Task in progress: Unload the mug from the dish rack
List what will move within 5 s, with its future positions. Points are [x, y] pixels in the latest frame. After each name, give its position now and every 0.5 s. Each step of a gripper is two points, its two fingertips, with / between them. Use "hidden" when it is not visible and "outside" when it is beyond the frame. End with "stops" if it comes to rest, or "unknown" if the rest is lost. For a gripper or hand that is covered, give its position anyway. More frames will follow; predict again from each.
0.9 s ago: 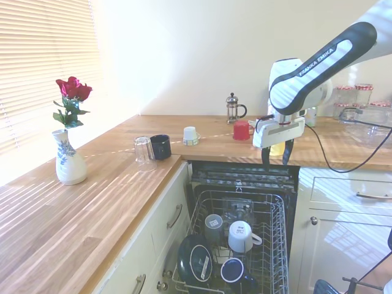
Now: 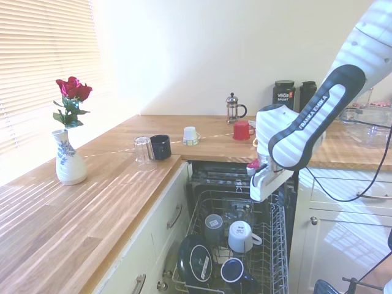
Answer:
dark blue mug: [238, 276] [238, 276] [238, 276] [238, 276] [238, 276] [238, 276] [238, 276] [237, 277] [237, 268] [235, 262] [233, 252]
gripper: [283, 201]/[270, 213] [267, 236]/[257, 253] [263, 255]/[255, 275] [258, 266]/[252, 287] [255, 271]/[250, 293] [258, 276]/outside [255, 280]/outside [253, 285]/[250, 293] [253, 278]/[252, 281] [248, 266]/[247, 269] [247, 260]/[247, 261]

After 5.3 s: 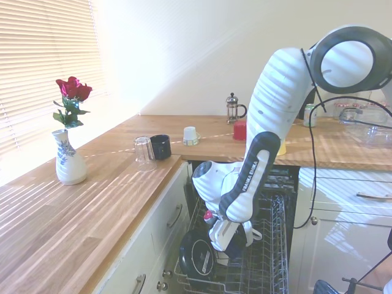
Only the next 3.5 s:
dark blue mug: [231, 241] [231, 218] [227, 191] [223, 162] [225, 143] [228, 136] [230, 136] [232, 139]
gripper: [243, 248]/[242, 249] [243, 219]/[243, 220] [239, 198]/[238, 199] [233, 163]/[233, 164] [238, 139]/[237, 139] [235, 137]/[234, 137] [238, 137]/[237, 138] [241, 145]/[240, 145]

